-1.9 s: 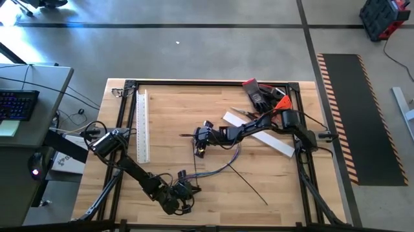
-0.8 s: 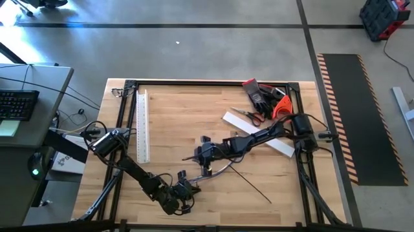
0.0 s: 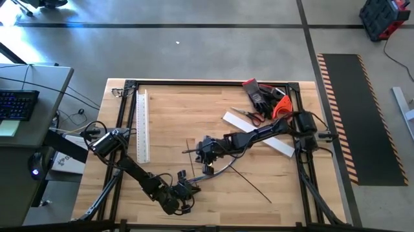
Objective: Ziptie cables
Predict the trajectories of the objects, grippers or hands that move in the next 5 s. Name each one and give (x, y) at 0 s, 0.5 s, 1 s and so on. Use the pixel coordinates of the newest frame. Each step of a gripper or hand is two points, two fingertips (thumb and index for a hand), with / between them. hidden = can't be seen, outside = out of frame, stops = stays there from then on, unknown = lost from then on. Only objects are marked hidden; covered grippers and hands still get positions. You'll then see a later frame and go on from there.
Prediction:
black zip tie: (191, 164) (191, 164) (191, 164) (190, 164) (188, 165) (194, 169) (200, 173) (204, 176) (203, 178) (204, 180) (205, 181)
robot's right gripper: (196, 161)/(196, 160) (190, 161)/(193, 155) (188, 162)/(190, 156) (186, 162)/(188, 157) (185, 161)/(185, 160) (194, 152)/(194, 152) (200, 158)/(200, 158) (201, 163)/(201, 163) (199, 169)/(199, 169) (200, 171)/(200, 171) (200, 174)/(200, 174)

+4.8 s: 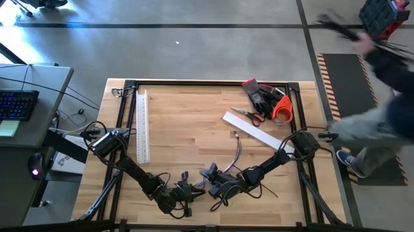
bunch of long black ties: (362, 39) (270, 16) (215, 3) hidden hidden hidden hidden hidden hidden hidden hidden
hand on the left: (360, 34)/(354, 41) (267, 14)/(262, 18) (211, 1)/(207, 5) outside outside outside outside outside outside outside outside

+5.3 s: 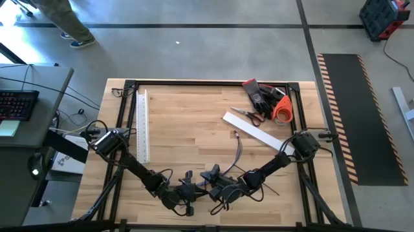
robot's left gripper: (209, 193)/(209, 193) (210, 190)/(210, 190) (209, 190)/(209, 190) (209, 191)/(209, 191) (209, 192)/(209, 192) (209, 191)/(209, 191) (209, 189)/(209, 189) (211, 184)/(211, 184) (209, 185)/(209, 185) (209, 184)/(209, 184) (211, 180)/(211, 180)
robot's right gripper: (201, 174)/(201, 174) (201, 176)/(201, 176) (201, 177)/(201, 177) (202, 177)/(201, 176) (203, 172)/(203, 171) (203, 173)/(203, 173) (203, 178)/(203, 178) (204, 182)/(204, 182) (204, 183)/(204, 181) (211, 193)/(211, 185) (211, 191)/(213, 183)

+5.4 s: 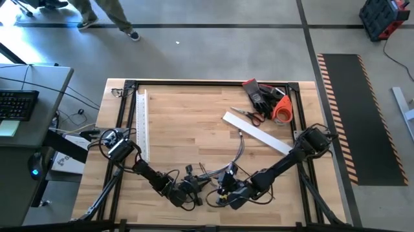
multicolored cable bundle: (225, 168) (225, 168) (225, 168) (224, 169) (223, 172) (224, 176) (224, 177) (225, 179) (225, 179) (227, 178) (230, 177)
black zip tie: (206, 175) (206, 175) (206, 177) (210, 182) (210, 184) (210, 187) (210, 190) (210, 192) (210, 193) (214, 192) (221, 189)
black zip tie: (255, 180) (255, 180) (254, 180) (255, 180) (257, 178) (260, 175) (260, 174) (260, 174) (261, 173) (263, 172) (266, 168)
hand on the right: outside outside (194, 20)/(191, 26) (246, 44)/(242, 48) (319, 85)/(316, 90) (369, 128)/(373, 133) outside outside outside outside outside
robot's left gripper: (211, 180)/(211, 180) (211, 180)/(211, 180) (211, 182)/(211, 182) (209, 190)/(209, 194) (209, 193)/(209, 198) (210, 194)/(210, 202) (209, 193)/(209, 201) (200, 198)/(200, 206) (204, 191)/(205, 198) (210, 188)/(211, 193) (220, 185)/(220, 185)
robot's right gripper: (210, 183)/(213, 177) (211, 181)/(212, 178) (211, 179)/(211, 179) (212, 179)/(212, 179) (212, 178)/(212, 178) (211, 176)/(211, 176) (217, 176)/(217, 176) (212, 201)/(212, 196) (212, 198)/(213, 192) (218, 194)/(218, 194) (224, 189)/(225, 187)

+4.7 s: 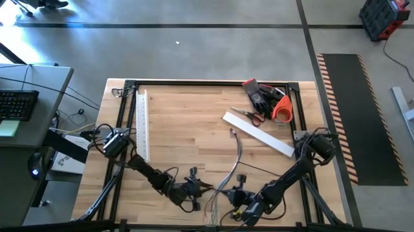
black zip tie: (217, 191) (223, 188) (228, 186) (230, 184) (231, 182) (230, 182) (230, 183) (230, 184) (230, 184) (233, 185) (234, 188)
black zip tie: (264, 171) (267, 166) (269, 164) (270, 164) (270, 164) (270, 164) (268, 166) stops
robot's left gripper: (213, 187)/(213, 187) (224, 184)/(224, 184) (228, 183)/(228, 183) (230, 183)/(230, 183) (228, 180)/(227, 185) (230, 178)/(229, 181) (229, 181)/(229, 181) (228, 181)/(228, 181) (229, 181)/(229, 181) (229, 182)/(229, 184) (235, 184)/(233, 190)
robot's right gripper: (221, 192)/(222, 192) (225, 191)/(226, 186) (230, 192)/(232, 185) (232, 186)/(232, 186) (235, 183)/(235, 183) (235, 183)/(235, 183) (235, 183)/(235, 183) (235, 190)/(236, 182) (229, 185)/(230, 182) (234, 186)/(234, 186) (235, 190)/(235, 190)

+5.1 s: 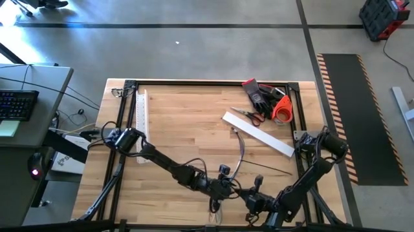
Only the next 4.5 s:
black zip tie: (235, 188) (235, 189) (235, 189) (238, 189) (241, 191) stops
black zip tie: (267, 167) (267, 167) (267, 167) (265, 169) (263, 171) stops
robot's left gripper: (236, 186)/(234, 192) (237, 190)/(236, 194) (238, 192)/(238, 194) (233, 188)/(233, 188) (226, 185)/(226, 185) (224, 184)/(224, 184) (224, 186)/(224, 186) stops
robot's right gripper: (235, 190)/(235, 190) (236, 192)/(236, 192) (236, 193)/(236, 193) (242, 192)/(242, 192) (267, 200)/(267, 200) (276, 201)/(276, 201) (231, 193)/(233, 187) (228, 188)/(228, 187) (243, 192)/(243, 192) (251, 193)/(251, 192)

